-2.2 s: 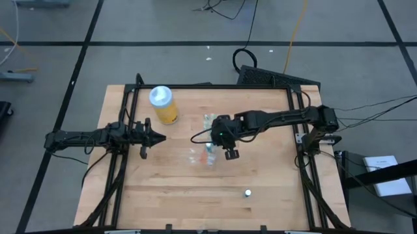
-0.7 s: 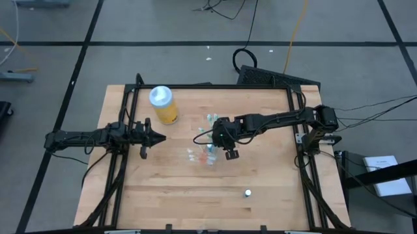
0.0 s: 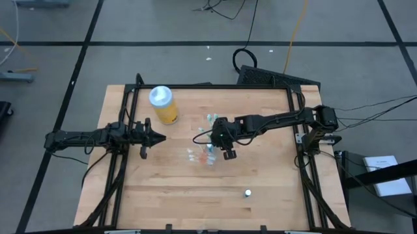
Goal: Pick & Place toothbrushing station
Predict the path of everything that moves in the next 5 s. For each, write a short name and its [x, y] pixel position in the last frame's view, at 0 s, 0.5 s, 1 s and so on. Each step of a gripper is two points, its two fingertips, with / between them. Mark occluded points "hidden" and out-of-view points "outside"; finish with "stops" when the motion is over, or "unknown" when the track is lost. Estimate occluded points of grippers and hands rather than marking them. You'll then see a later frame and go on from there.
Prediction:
right gripper: [214, 140]/[215, 146] [213, 137]/[216, 148] [215, 138]/[218, 149] [225, 154]/[230, 165] [238, 177]/[244, 188] [246, 192]/[252, 202] [247, 190]/[254, 200] [250, 189]/[255, 199] [251, 189]/[254, 198] [251, 189]/[252, 195] [247, 182]/[249, 188]

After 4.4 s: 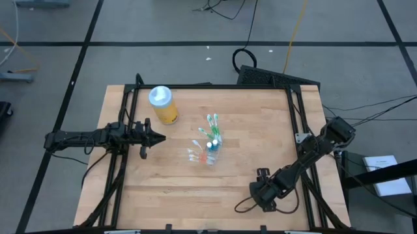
teal mouthwash bottle with white cap: hidden hidden hidden [241, 174] [241, 174] [242, 174] [235, 166] [227, 156] [220, 146] stops
right gripper: [251, 190]/[253, 196] [248, 184]/[250, 189] [245, 177]/[247, 182] [241, 170]/[244, 175] [241, 170]/[244, 176] [242, 170]/[244, 176] [236, 163]/[238, 168] [228, 153]/[230, 159] [220, 143]/[222, 149] stops

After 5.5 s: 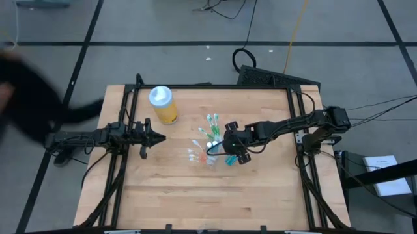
teal mouthwash bottle with white cap: [232, 159] [233, 159] [233, 159] [233, 158] [229, 153] [221, 149] [215, 148] [215, 149] stops
right gripper: [223, 144]/[225, 151] [231, 147]/[236, 155] [233, 149]/[237, 156] [234, 152]/[237, 158] [230, 149]/[233, 154] [222, 145]/[225, 150] [216, 145]/[220, 150] [216, 145]/[219, 151] [215, 147]/[219, 152] [215, 146]/[219, 153] [224, 143]/[228, 152]

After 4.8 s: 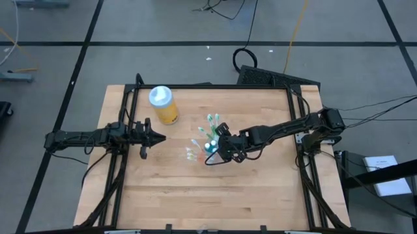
right gripper: [215, 146]/[221, 155] [237, 140]/[239, 147] [255, 135]/[255, 139] [259, 138]/[259, 140] stops

